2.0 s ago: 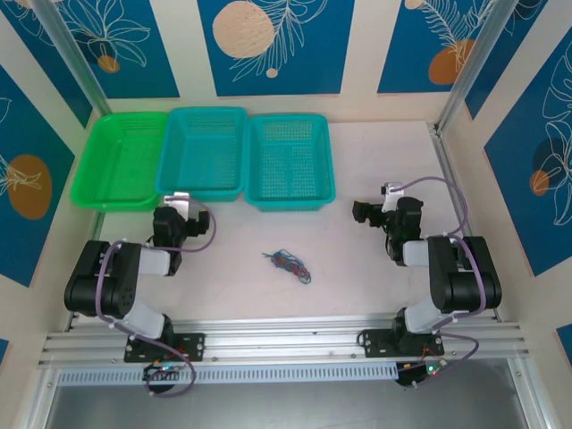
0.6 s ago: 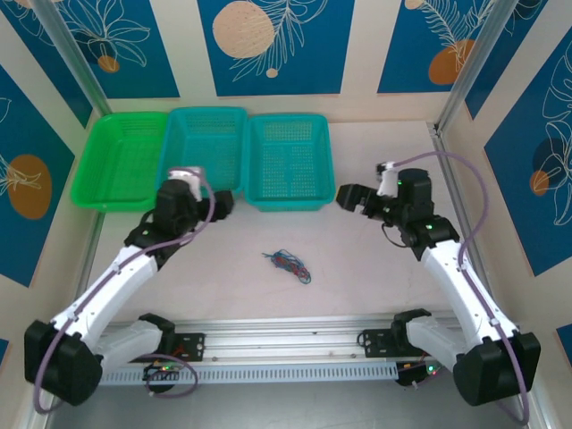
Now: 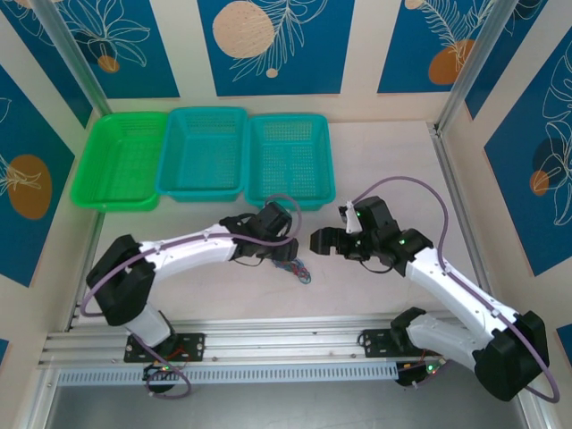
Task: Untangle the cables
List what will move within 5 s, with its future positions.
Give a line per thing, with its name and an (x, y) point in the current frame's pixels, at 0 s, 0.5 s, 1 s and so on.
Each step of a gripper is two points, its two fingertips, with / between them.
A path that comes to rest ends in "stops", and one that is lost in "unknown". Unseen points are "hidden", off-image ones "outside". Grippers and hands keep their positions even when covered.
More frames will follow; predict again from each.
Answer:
green cable: (286, 265) (286, 265) (288, 263) (294, 256) (298, 249) (289, 256) (280, 269) (274, 273) (278, 264) (282, 256) (267, 257)
green cable: (290, 266) (290, 266) (290, 266) (296, 259) (301, 250) (293, 256) (283, 269) (279, 275) (281, 265) (313, 255) (331, 248)
blue cable: (289, 265) (289, 265) (289, 264) (295, 256) (299, 246) (290, 250) (281, 265) (276, 273) (279, 264) (307, 249) (323, 246)
red cable: (290, 266) (290, 266) (291, 268) (297, 262) (302, 254) (294, 261) (285, 273) (281, 279) (283, 269) (309, 253) (327, 252)
green cable: (292, 268) (292, 268) (292, 268) (298, 262) (302, 253) (295, 259) (285, 272) (281, 277) (282, 267) (316, 256) (337, 249)
robot's left gripper: (275, 247)/(292, 250) (280, 249)/(283, 249) (283, 245)/(283, 245) (272, 228)/(272, 228) (229, 235)/(229, 235) (246, 237)/(254, 239) (261, 240)/(279, 237) (267, 247)/(278, 243) (272, 241)/(272, 241) (228, 235)/(229, 235) (222, 238)/(222, 237)
robot's right gripper: (311, 243)/(336, 247) (316, 246)/(341, 250) (292, 271)/(316, 264) (294, 256)/(298, 254) (315, 249)/(316, 249) (305, 250)/(306, 250) (291, 266)/(291, 266) (286, 271)/(287, 271) (291, 260)/(292, 260) (327, 250)/(327, 250) (341, 250)/(352, 254)

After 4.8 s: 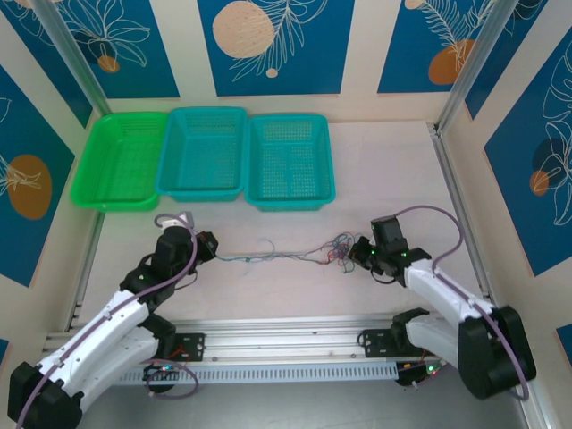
green cable: (268, 257) (265, 257) (256, 255) (245, 252) (239, 253) (229, 259) (210, 246) (177, 207) (143, 167) stops
green cable: (337, 250) (322, 246) (309, 243) (305, 243) (310, 241) (310, 230) (311, 224) (311, 224) (312, 223) (312, 223) (307, 228)
blue cable: (327, 248) (317, 243) (312, 238) (318, 241) (326, 248) (328, 253) (329, 256) (328, 256) (328, 256) (329, 257) (324, 260)
red cable: (333, 253) (318, 251) (308, 250) (307, 253) (311, 258) (316, 263) (320, 265) stops
green cable: (343, 251) (328, 245) (317, 241) (320, 245) (330, 251) (333, 255) (335, 257) (335, 257) (335, 257) (335, 259) (331, 263)
robot's left gripper: (212, 237)/(213, 236) (231, 239)/(231, 239) (229, 237)/(229, 237) (203, 236)/(204, 235) (195, 240)/(199, 238) (199, 248)/(209, 242) (232, 249)/(249, 251) (230, 246)/(230, 246) (143, 139)/(143, 139) (123, 141)/(145, 128) (211, 175)/(232, 169)
robot's right gripper: (353, 253)/(354, 253) (303, 256)/(323, 247) (255, 279)/(266, 255) (295, 249)/(296, 249) (324, 239)/(325, 239) (325, 241)/(326, 241) (323, 243)/(324, 243) (323, 243)/(324, 243) (322, 240)/(323, 240) (323, 238)/(324, 238) (318, 243)/(319, 243)

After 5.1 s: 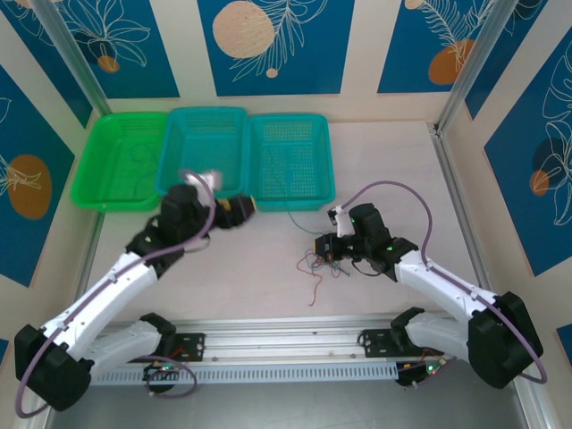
green cable: (305, 231) (273, 266) (269, 277) (270, 278) (272, 276) (280, 266) (292, 273) (291, 280) (289, 282) (286, 282) (298, 271)
blue cable: (322, 261) (290, 270) (284, 269) (284, 268) (284, 264) (286, 246) (287, 239) (290, 236) (292, 243) (294, 252) (292, 250)
red cable: (316, 269) (291, 282) (287, 283) (287, 282) (289, 281) (301, 272) (317, 252) (317, 241) (311, 238) (305, 237) (314, 239)
green cable: (329, 265) (298, 272) (291, 272) (291, 272) (294, 269) (307, 257) (325, 243) (323, 234) (317, 233) (311, 232) (318, 235)
robot's left gripper: (233, 202)/(252, 200) (244, 257)/(263, 263) (267, 258)/(282, 264) (252, 254)/(264, 253) (263, 253)/(263, 253) (242, 222)/(242, 222) (199, 229)/(199, 229) (222, 266)/(230, 264) (231, 233)/(246, 238) (269, 243)/(280, 258) (289, 238)/(289, 238)
robot's right gripper: (313, 245)/(314, 245) (267, 264)/(275, 262) (316, 230)/(327, 231) (330, 236)/(342, 241) (299, 261)/(315, 260) (299, 259)/(312, 257) (329, 249)/(339, 252) (323, 250)/(325, 251) (313, 247)/(315, 247) (309, 246)/(311, 245) (308, 246)/(310, 246)

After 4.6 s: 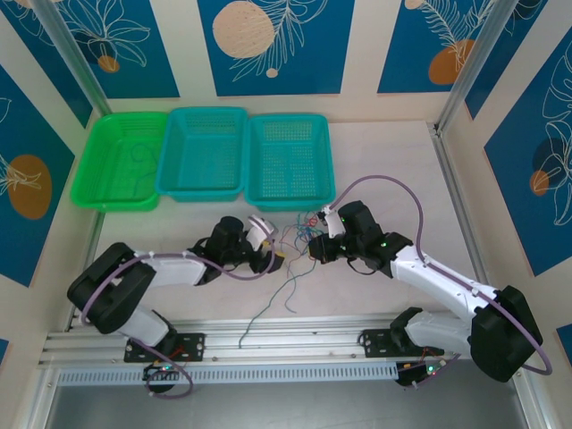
green cable: (286, 282) (301, 268) (317, 255) (325, 245) (306, 243) (288, 241) (291, 251) (291, 251) (291, 256) (294, 257) (301, 251)
blue cable: (295, 254) (291, 249) (288, 244) (283, 241) (274, 244) (265, 247) (266, 265) (265, 265) (262, 266) stops
red cable: (304, 237) (317, 239) (330, 241) (337, 244) (320, 246) (303, 248) (306, 250) (307, 250) (306, 254) (305, 253) (306, 247)
green cable: (310, 231) (320, 236) (330, 240) (334, 243) (314, 242) (295, 241) (299, 253) (299, 253) (297, 257) (300, 257) (307, 252)
robot's left gripper: (275, 242)/(285, 256) (287, 236)/(287, 236) (254, 229)/(254, 229) (232, 231)/(232, 231) (243, 230)/(243, 230) (260, 244)/(260, 244) (266, 279)/(266, 279) (265, 276)/(265, 276) (256, 272)/(256, 272) stops
robot's right gripper: (308, 247)/(310, 246) (311, 243)/(313, 243) (348, 236)/(350, 237) (375, 247)/(376, 249) (347, 239)/(366, 250) (291, 237)/(309, 240) (279, 231)/(293, 235) (266, 223)/(280, 228) (269, 234)/(282, 237) (264, 234)/(282, 237) (265, 245)/(280, 247)

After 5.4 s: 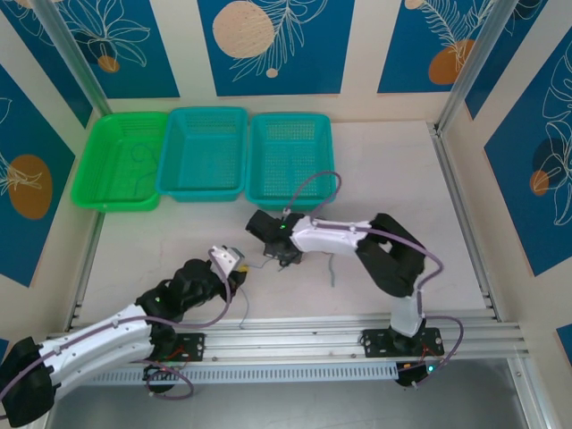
green cable: (307, 247) (307, 242) (308, 237) (312, 243) (310, 251) (297, 282) (294, 289) (288, 300) (306, 297) (330, 289) (327, 291)
blue cable: (261, 266) (258, 260) (254, 254) (249, 250) (246, 251) (249, 269) (249, 273) (244, 267) (237, 257) (229, 245) (228, 243)
red cable: (307, 241) (313, 248) (320, 254) (319, 257) (315, 258) (301, 256) (299, 256) (299, 256) (291, 251) (281, 245) (283, 247)
green cable: (313, 248) (310, 253) (307, 257) (299, 255) (298, 254) (289, 265) (288, 267) (288, 267) (277, 257) (263, 245) (267, 243)
robot's left gripper: (247, 267)/(247, 267) (234, 252)/(234, 252) (228, 250)/(228, 250) (222, 242)/(222, 242) (223, 240)/(223, 240) (241, 244)/(241, 244) (234, 241)/(234, 241) (227, 241)/(227, 241) (204, 240)/(204, 240) (201, 245)/(201, 245) (219, 242)/(219, 242)
robot's right gripper: (283, 250)/(285, 250) (326, 228)/(326, 228) (366, 232)/(367, 233) (377, 238)/(377, 239) (360, 248)/(360, 248) (319, 245)/(334, 245) (268, 291)/(279, 278) (268, 284)/(268, 284) (310, 240)/(310, 240) (338, 244)/(341, 245) (256, 253)/(271, 247)

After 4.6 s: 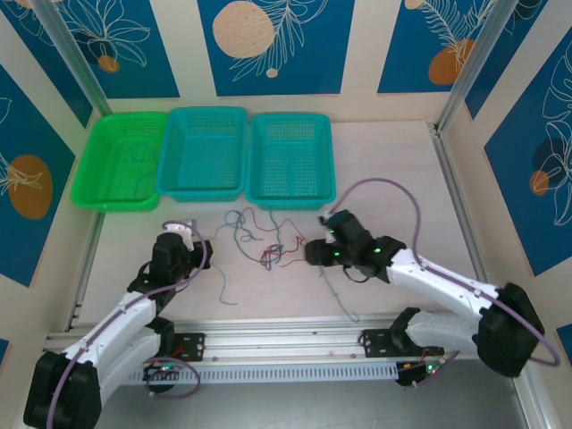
green cable: (334, 288) (325, 291) (316, 295) (307, 298) stops
blue cable: (228, 243) (228, 243) (228, 244) (229, 244) (232, 236) (234, 229) (239, 225) (234, 217) (214, 200) (178, 180) (142, 160)
red cable: (279, 244) (285, 248) (290, 252) (296, 256) (308, 254) (319, 252) (323, 257) (324, 258) (328, 255) (333, 257) (338, 258)
green cable: (260, 242) (268, 244) (277, 245) (285, 247) (308, 253) (331, 259) (341, 264) (340, 264) (338, 264) (335, 263) (331, 263)
robot's left gripper: (208, 243)/(208, 243) (219, 242)/(219, 242) (214, 236)/(214, 236) (191, 239)/(191, 239) (186, 239)/(186, 239) (205, 193)/(205, 193) (220, 194)/(220, 194) (224, 192)/(224, 192) (186, 157)/(186, 157) (117, 81)/(117, 81) (81, 61)/(81, 61)
robot's right gripper: (309, 250)/(323, 248) (241, 257)/(256, 250) (234, 252)/(239, 249) (283, 245)/(284, 245) (340, 237)/(341, 237) (322, 249)/(328, 249) (285, 236)/(300, 223) (272, 235)/(282, 219) (292, 219)/(293, 218) (327, 243)/(328, 243) (327, 243)/(328, 243)

